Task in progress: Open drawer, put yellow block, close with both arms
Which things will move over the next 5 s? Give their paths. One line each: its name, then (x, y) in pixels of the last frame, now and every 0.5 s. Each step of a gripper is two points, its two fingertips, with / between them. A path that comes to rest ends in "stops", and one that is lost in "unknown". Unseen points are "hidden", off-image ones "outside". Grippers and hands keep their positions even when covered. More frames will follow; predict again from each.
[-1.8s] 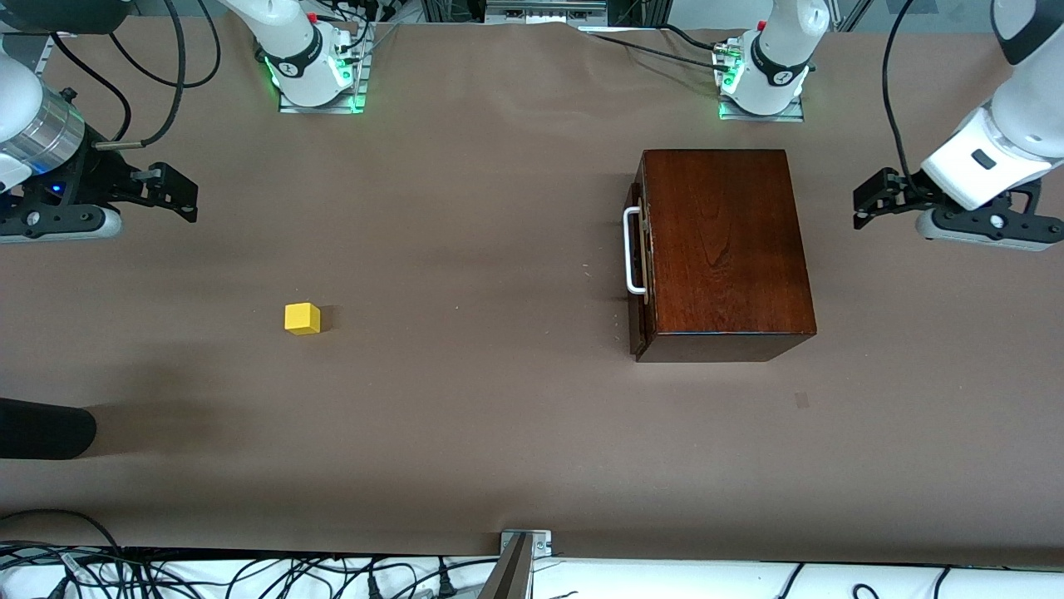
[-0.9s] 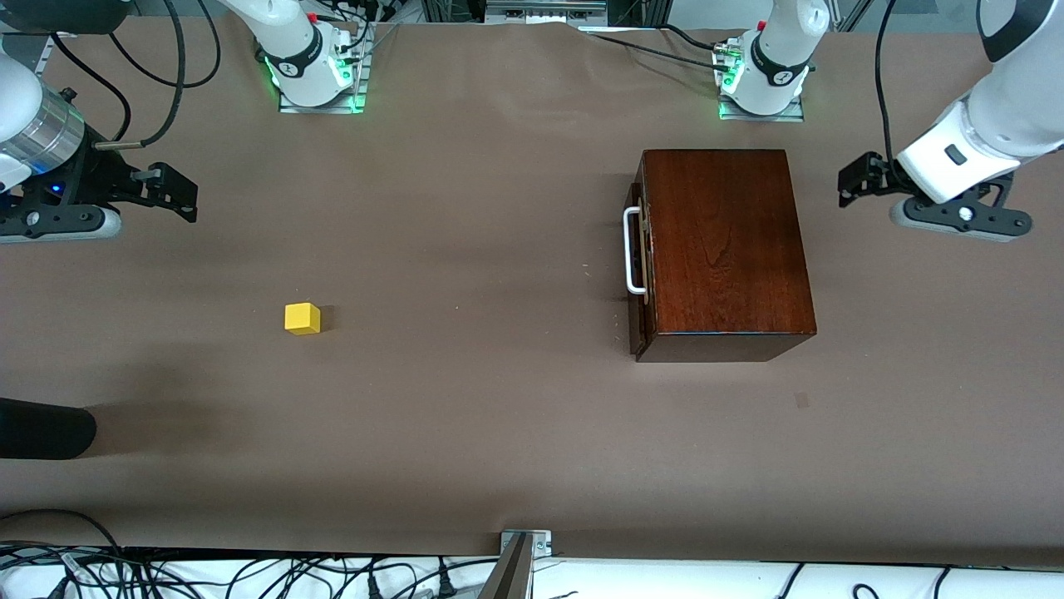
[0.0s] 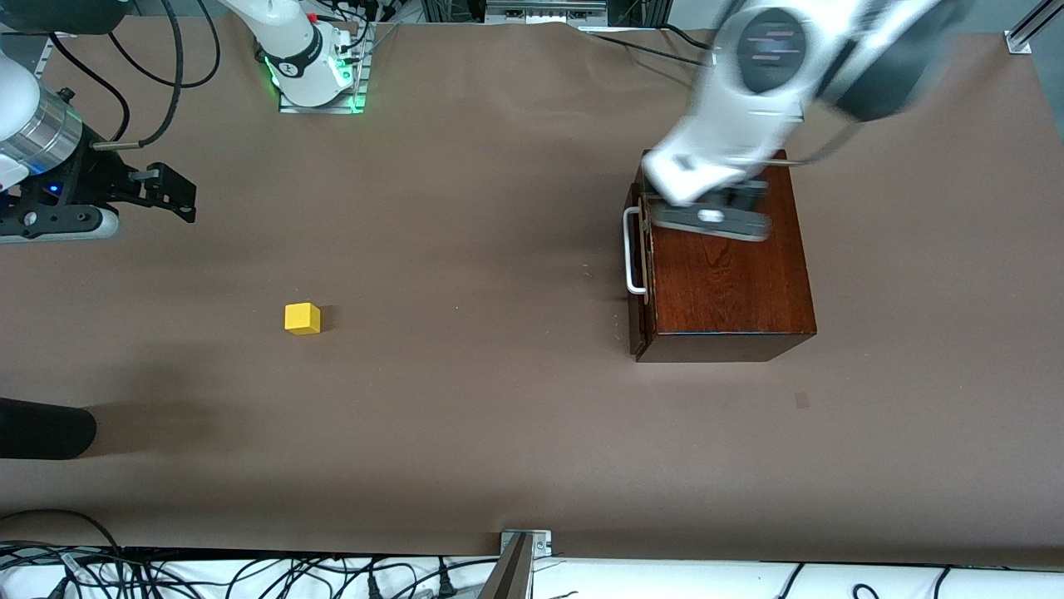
wooden drawer with white handle: (665, 253) (665, 253) (665, 253) (664, 253) (655, 253) (635, 253) (622, 253) stops
robot's left gripper: (657, 199)/(716, 209) (593, 218)/(645, 222) (585, 234)/(633, 237) (587, 240)/(633, 240) (572, 248)/(616, 247) (545, 252)/(590, 249) (525, 256)/(571, 253) (537, 247)/(586, 243) (690, 231)/(754, 239) (823, 248)/(888, 259) (858, 234)/(922, 233)
robot's right gripper: (120, 219)/(190, 217) (126, 219)/(195, 216) (127, 224)/(195, 221) (134, 235)/(201, 231) (134, 239)/(201, 235) (130, 251)/(196, 245) (175, 279)/(233, 272) (234, 295)/(284, 288) (270, 311)/(314, 306) (280, 321)/(321, 315) (282, 327)/(308, 323)

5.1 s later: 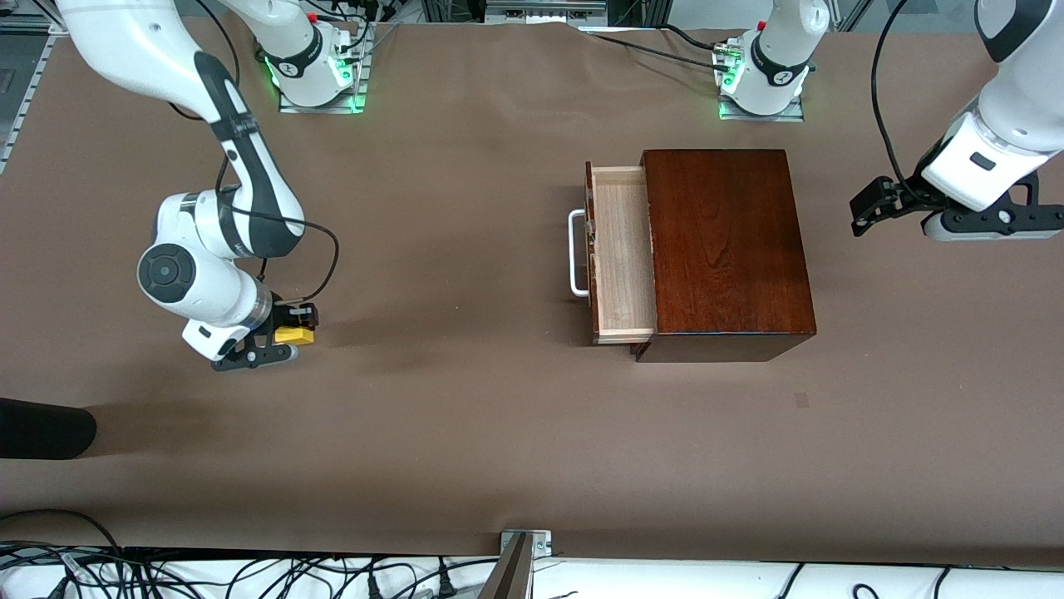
yellow block: (294, 329) (387, 303) (558, 240) (620, 201) (618, 213) (614, 220) stops
robot's left gripper: (858, 228)/(922, 227) (847, 211)/(912, 211) (842, 205)/(907, 205) (841, 204)/(906, 205) (838, 203)/(904, 205) (836, 203)/(901, 204) (826, 197)/(892, 200) (829, 196)/(895, 199) (826, 188)/(890, 192) (793, 123)/(840, 159) (657, 101)/(682, 152)
robot's right gripper: (282, 331)/(309, 326) (382, 317)/(408, 302) (546, 247)/(562, 223) (617, 216)/(624, 193) (613, 229)/(614, 206) (609, 235)/(608, 213) (608, 237)/(607, 215) (609, 245)/(608, 206) (594, 215)/(603, 171) (385, 326)/(434, 275) (175, 269)/(244, 231)

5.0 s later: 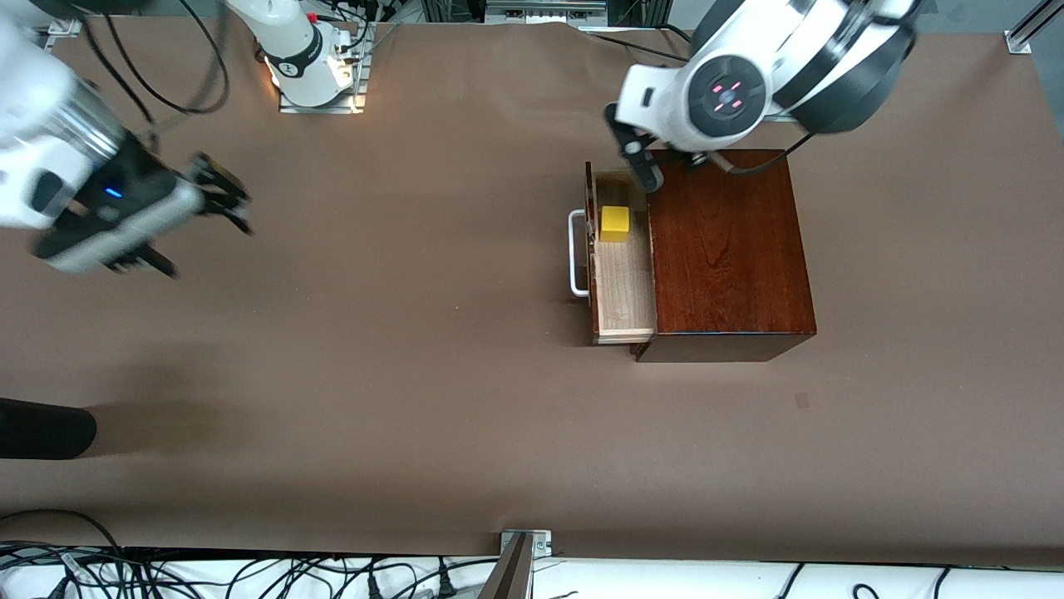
wooden drawer with white handle: (617, 253) (617, 253) (617, 253) (630, 253) (658, 253) stops
robot's left gripper: (660, 100)/(685, 151) (589, 156)/(595, 210) (551, 207)/(547, 253) (582, 215)/(579, 261) (621, 214)/(622, 262) (613, 206)/(615, 257) (750, 226)/(774, 284) (828, 273)/(889, 310) (853, 238)/(920, 244) (859, 225)/(923, 232) (855, 229)/(919, 236)
robot's right gripper: (183, 274)/(251, 235) (101, 214)/(169, 190) (110, 218)/(177, 201) (108, 214)/(177, 199) (90, 224)/(159, 212) (98, 219)/(167, 206) stops

